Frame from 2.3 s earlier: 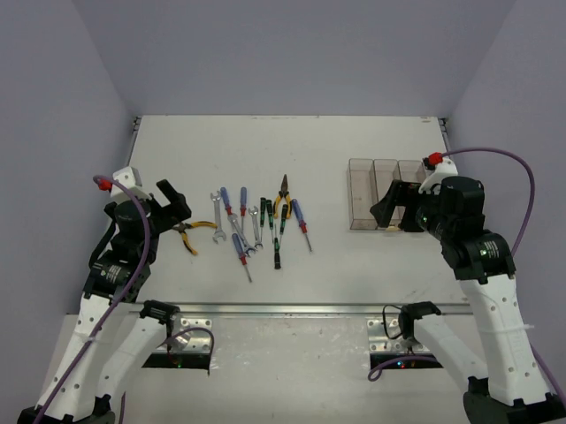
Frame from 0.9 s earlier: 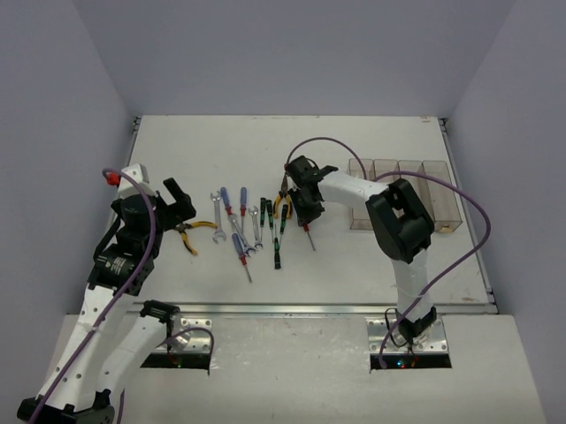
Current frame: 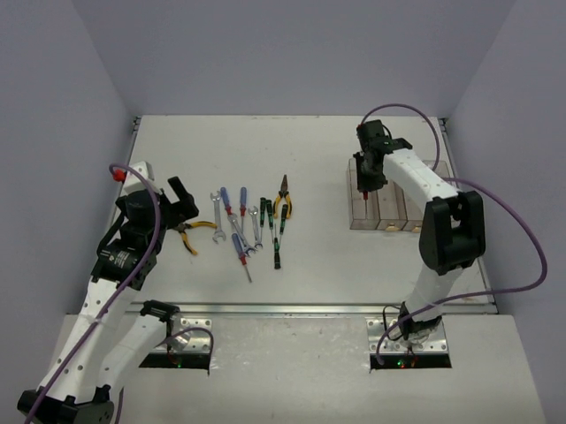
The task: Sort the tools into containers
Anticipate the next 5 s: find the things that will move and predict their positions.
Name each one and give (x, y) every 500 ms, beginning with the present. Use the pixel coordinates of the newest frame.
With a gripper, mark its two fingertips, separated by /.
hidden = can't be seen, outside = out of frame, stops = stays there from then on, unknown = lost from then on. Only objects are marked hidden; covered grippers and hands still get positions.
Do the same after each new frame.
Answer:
blue and red screwdriver 1: (365, 188) (358, 191) stops
blue and red screwdriver 2: (243, 208) (243, 208) (243, 208) (245, 208) (247, 208) (245, 206) (276, 184) (325, 178) (363, 194) (361, 204) (361, 204)
robot's left gripper: (156, 207)/(189, 197) (157, 207)/(190, 197) (153, 207)/(187, 196) (154, 207)/(188, 196) (155, 207)/(188, 196) (154, 206)/(187, 196) (154, 206)/(187, 196) (154, 206)/(187, 196) (171, 201)/(202, 191) (204, 206)/(233, 195) (222, 204)/(236, 199)
robot's right gripper: (362, 190)/(367, 190) (350, 184)/(372, 182) (276, 211)/(289, 207) (239, 193)/(253, 190) (244, 197)/(251, 195) (245, 197)/(246, 197) (242, 180)/(243, 180) (359, 166)/(360, 166) (356, 180)/(378, 180) (353, 171)/(378, 174) (345, 195)/(366, 196)

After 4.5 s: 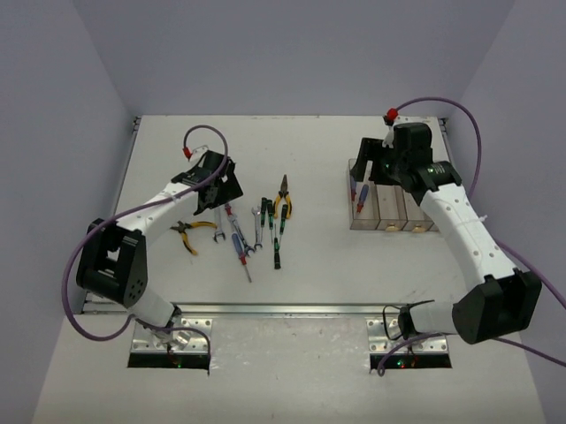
blue and red screwdriver 3: (228, 208) (232, 208) (237, 208) (269, 209) (288, 209) (337, 187) (357, 194) (359, 197) hidden hidden (359, 198)
blue and red screwdriver 4: (241, 255) (241, 255) (241, 255) (241, 255) (241, 255) (241, 255) (241, 255) (241, 255) (241, 255) (244, 253) (254, 241)
robot's left gripper: (205, 205)/(233, 195) (222, 204)/(236, 200) (230, 201)/(233, 200) (283, 188)/(285, 188) (287, 200)/(289, 199) (241, 180)/(271, 168) (209, 216)/(241, 208) (218, 242)/(248, 234) (231, 251)/(245, 246) (239, 247)/(242, 245) (244, 242)/(247, 241)
robot's right gripper: (353, 172)/(378, 175) (345, 196)/(365, 197) (333, 203)/(356, 203) (283, 227)/(297, 224) (284, 217)/(284, 217) (329, 199)/(329, 199) (360, 189)/(368, 189) (357, 184)/(378, 184) (350, 205)/(368, 205) (345, 207)/(361, 206) (302, 232)/(317, 228)

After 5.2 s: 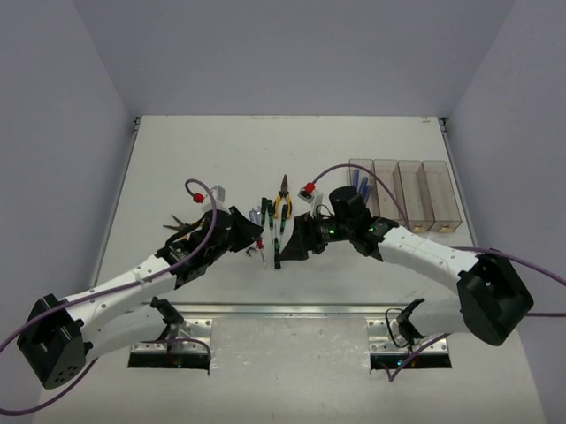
blue and red screwdriver 4: (258, 236) (264, 237) (300, 220) (354, 199) (363, 199) stops
green and black screwdriver 1: (277, 247) (277, 247) (277, 247) (277, 247) (277, 247) (277, 247) (277, 247) (280, 242) (287, 229) (373, 181) (391, 198)
robot's left gripper: (257, 230)/(260, 229) (265, 230)/(267, 229) (227, 207)/(255, 195) (199, 222)/(233, 218) (183, 216)/(219, 214) (174, 219)/(210, 212) (178, 218)/(214, 213) (181, 218)/(216, 213) stops
robot's right gripper: (280, 257)/(290, 251) (259, 250)/(260, 250) (320, 210)/(321, 210) (363, 198)/(371, 197) (342, 184)/(372, 183) (293, 202)/(316, 203) (264, 243)/(278, 239) (277, 261)/(281, 260) (282, 250)/(285, 249) (382, 185)/(385, 185) (376, 195)/(400, 194)

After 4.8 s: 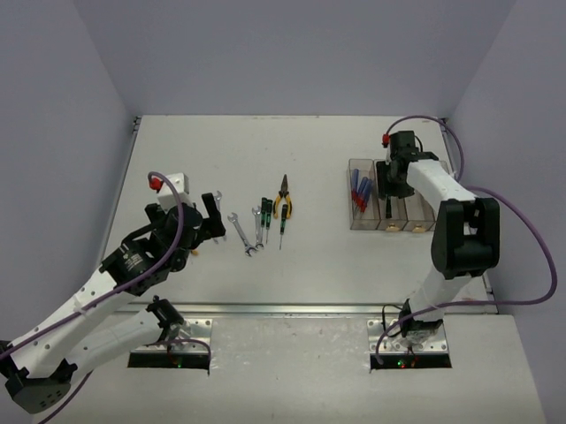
green and black screwdriver 2: (283, 224) (283, 224) (283, 224) (283, 225) (284, 225) (323, 181) (382, 175) (383, 197) hidden hidden (381, 201)
robot's left gripper: (182, 218)/(217, 214) (184, 218)/(219, 215) (184, 218)/(219, 215) (183, 218)/(218, 214) (182, 217)/(217, 213) (182, 217)/(217, 213) (183, 218)/(218, 214) (210, 217)/(244, 216) (245, 196)/(251, 196) (257, 203)/(262, 203) (261, 205)/(265, 205)
robot's right gripper: (383, 197)/(397, 196) (321, 196)/(347, 195) (276, 218)/(289, 217) (281, 222)/(286, 222) (284, 224)/(284, 224) (313, 178)/(313, 178) (389, 181)/(389, 181) (375, 180)/(398, 179) (334, 205)/(359, 201) (334, 214)/(358, 210) (333, 216)/(357, 211)

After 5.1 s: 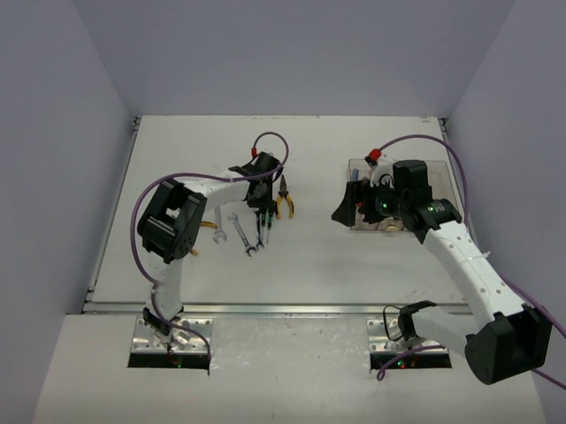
green and black screwdriver 3: (263, 217) (264, 217) (264, 217) (290, 208) (320, 209) (368, 188) (388, 194) (386, 199) (386, 199) (386, 199) hidden
green and black screwdriver 4: (271, 220) (274, 220) (275, 220) (275, 220) (275, 220) (275, 220) (275, 220) (275, 219) (276, 218) (283, 217) (309, 208)
robot's left gripper: (262, 205)/(265, 205) (263, 204)/(267, 205) (262, 205)/(265, 205) (294, 190)/(297, 190) (291, 197)/(314, 190) (251, 192)/(283, 187) (250, 207)/(281, 207) (268, 214)/(285, 215) (272, 217)/(277, 217) (272, 224)/(273, 224) (306, 219)/(307, 220)
robot's right gripper: (333, 216)/(357, 211) (332, 217)/(355, 212) (328, 216)/(349, 212) (297, 224)/(311, 222) (298, 213)/(299, 213) (381, 190)/(383, 190) (383, 195)/(401, 195) (370, 180)/(394, 179) (361, 190)/(386, 190) (327, 202)/(343, 202) (303, 202)/(313, 203)

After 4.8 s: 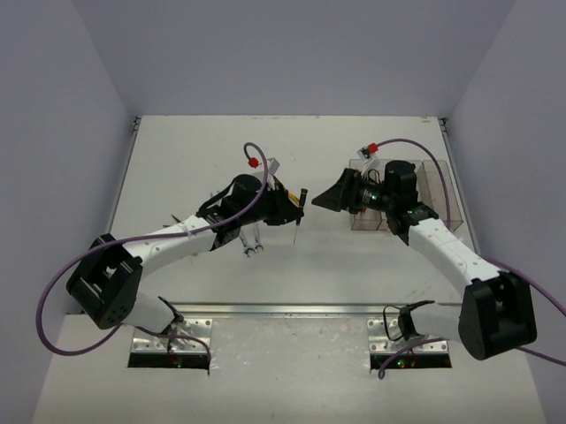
green and black screwdriver 4: (300, 214) (328, 197) (369, 174) (384, 188) (390, 204) (390, 204) hidden hidden hidden (390, 204) (390, 204)
small silver wrench: (256, 230) (256, 230) (256, 230) (256, 230) (256, 230) (256, 230) (256, 230) (259, 229) (260, 231) (265, 231) (277, 230)
robot's left gripper: (300, 212)/(301, 212) (309, 219)/(309, 219) (259, 212)/(286, 212) (204, 206)/(237, 208) (188, 210)/(223, 205) (225, 218)/(252, 214) (250, 230)/(261, 228) (256, 230)/(261, 229) (262, 228)/(262, 227) (262, 231)/(263, 231) (280, 231)/(280, 231)
robot's right gripper: (313, 202)/(324, 203) (301, 204)/(301, 204) (359, 160)/(363, 160) (393, 168)/(397, 168) (372, 161)/(403, 160) (337, 197)/(365, 197) (345, 220)/(374, 218) (345, 222)/(373, 220) (333, 227)/(356, 222) (307, 244)/(322, 242) (280, 251)/(293, 251)

